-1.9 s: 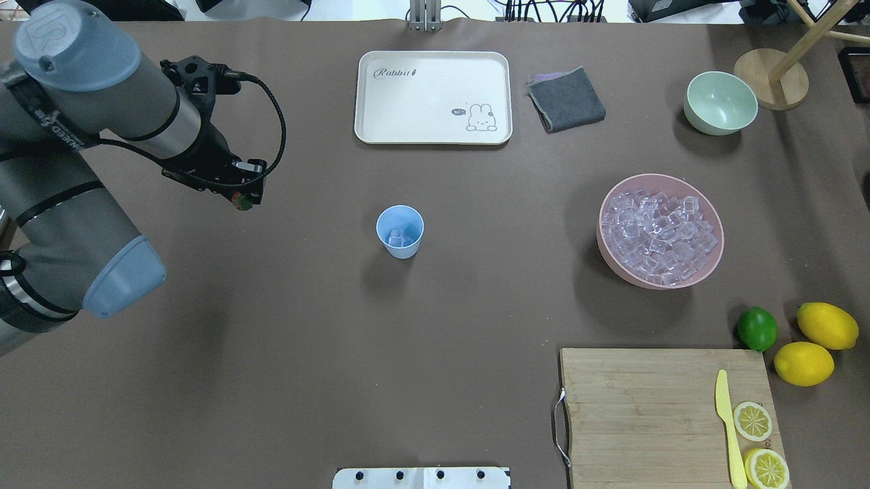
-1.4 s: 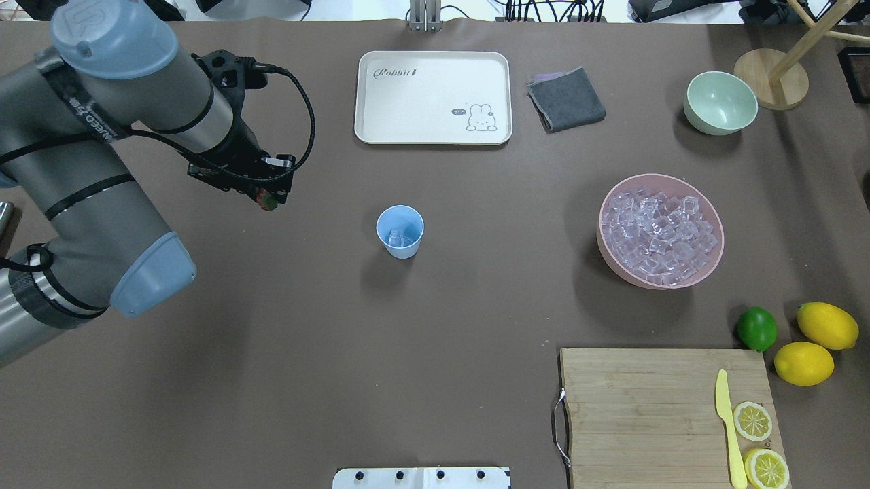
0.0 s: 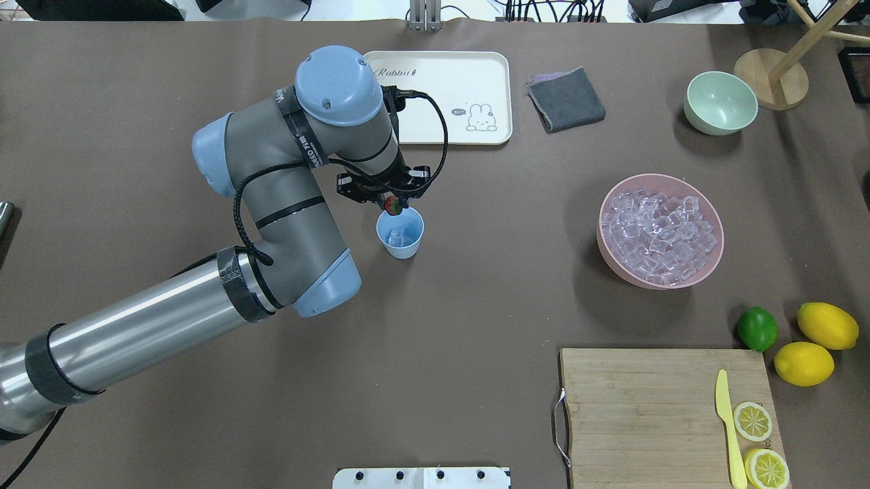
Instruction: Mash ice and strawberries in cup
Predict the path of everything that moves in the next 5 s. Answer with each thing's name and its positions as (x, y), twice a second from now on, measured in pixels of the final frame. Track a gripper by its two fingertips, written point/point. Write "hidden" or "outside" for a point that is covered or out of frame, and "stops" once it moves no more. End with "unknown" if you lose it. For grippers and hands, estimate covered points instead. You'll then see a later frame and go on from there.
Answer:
red strawberry: (391, 205) (398, 214) (403, 229) stops
robot's left gripper: (386, 203)/(405, 202) (389, 210)/(409, 208) (379, 220)/(415, 215) (290, 216)/(342, 211) (161, 187)/(212, 191) (48, 183)/(98, 190) outside/(28, 193) outside/(9, 208) outside/(10, 213) outside/(11, 224) outside/(11, 235)

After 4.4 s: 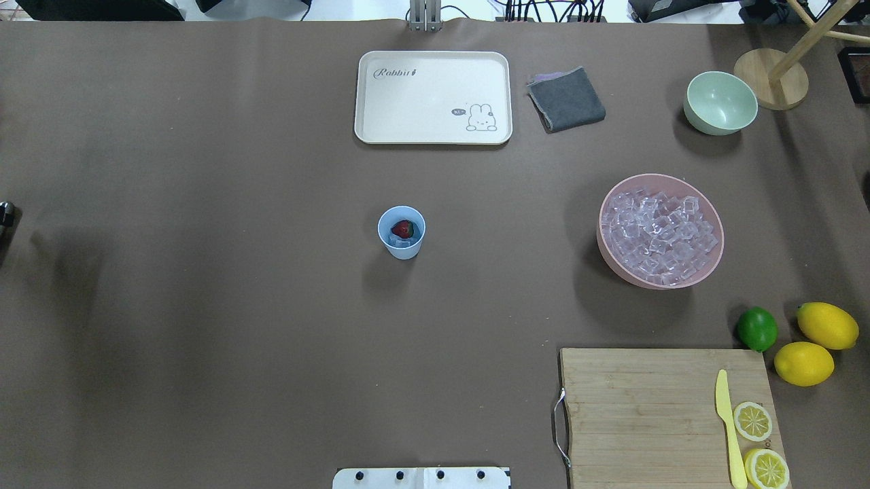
steel muddler with black tip: (0, 239) (0, 239) (2, 237) (31, 218) (111, 177) (230, 162) (360, 188) (395, 163) (393, 151) (389, 155) (398, 175)
robot's left gripper: outside/(11, 220) outside/(13, 234) outside/(11, 231) (51, 186)/(63, 188) (141, 128)/(151, 131) (276, 122)/(285, 127) (377, 161)/(386, 170) (404, 132)/(413, 143) (395, 112)/(406, 123) (388, 125)/(398, 137) (404, 153)/(415, 165)

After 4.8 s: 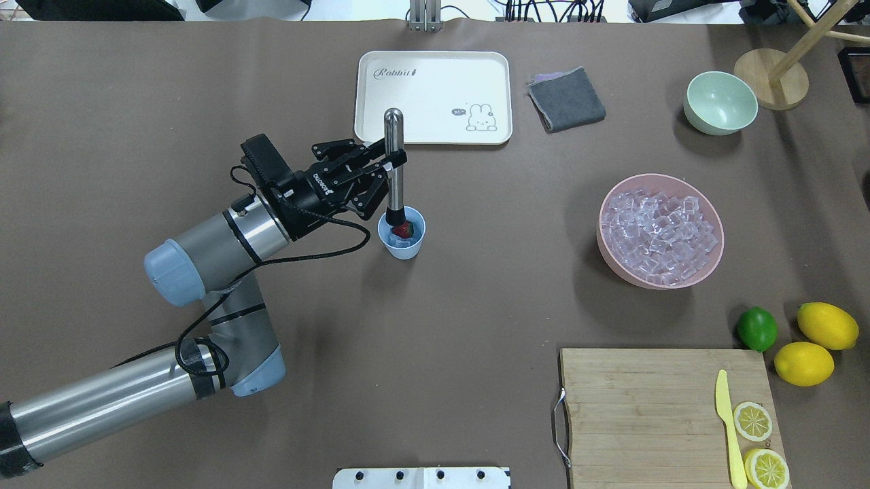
steel muddler with black tip: (394, 168) (404, 184) (408, 192) (402, 186) (401, 185) (399, 184) (399, 182) (400, 177) (401, 172) (395, 169) (383, 169)
robot's left gripper: (397, 142)/(407, 153) (412, 164)/(422, 175) (412, 167)/(422, 179) (400, 159)/(410, 170) (398, 168)/(408, 179) (401, 176)/(411, 187) (398, 152)/(409, 163) (402, 163)/(412, 174) (404, 164)/(415, 175) (398, 129)/(410, 140) (385, 138)/(397, 146)

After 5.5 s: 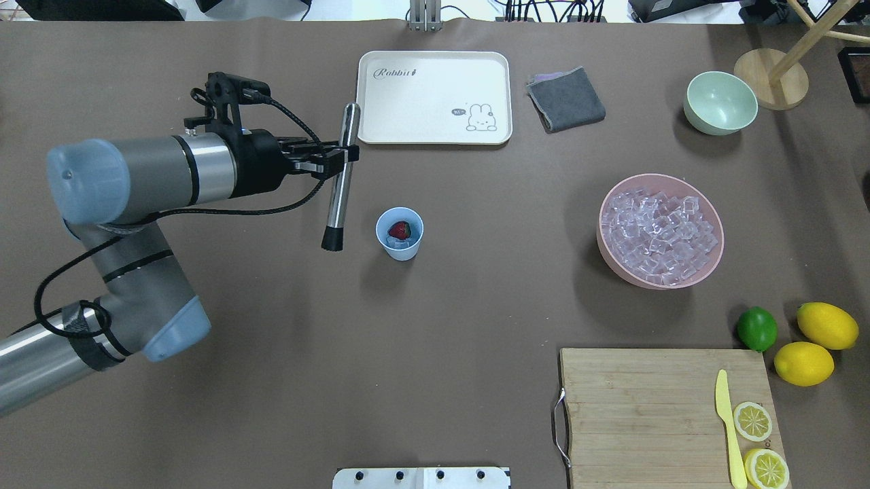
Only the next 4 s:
steel muddler with black tip: (343, 178) (219, 198) (78, 208) hidden hidden (0, 234) stops
robot's left gripper: (345, 148)/(356, 152) (232, 170)/(244, 170) (80, 185)/(93, 184) outside/(5, 203) outside outside/(4, 192) outside outside outside

